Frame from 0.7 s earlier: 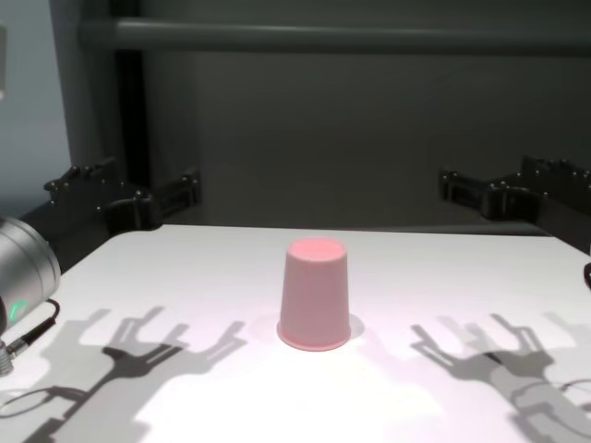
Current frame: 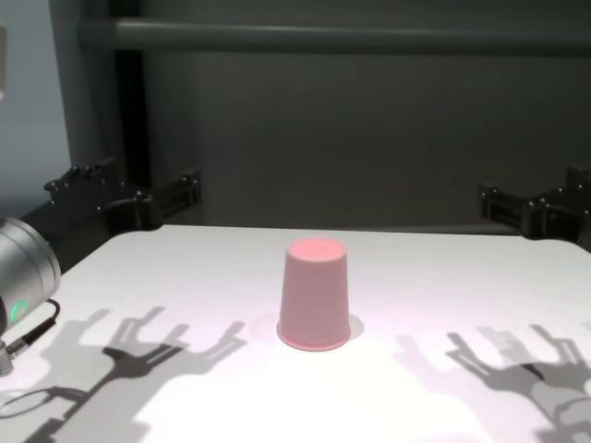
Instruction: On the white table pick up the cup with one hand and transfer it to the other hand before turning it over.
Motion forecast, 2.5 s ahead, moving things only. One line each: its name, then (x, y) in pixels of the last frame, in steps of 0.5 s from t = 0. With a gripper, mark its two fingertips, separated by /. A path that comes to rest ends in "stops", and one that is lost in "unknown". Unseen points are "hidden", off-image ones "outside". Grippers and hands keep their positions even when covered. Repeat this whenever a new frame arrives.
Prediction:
robot's right gripper: (482, 186)/(566, 174) (467, 207)/(550, 193) (459, 221)/(540, 207) (463, 229)/(544, 215) (459, 232)/(540, 219) (455, 230)/(535, 217)

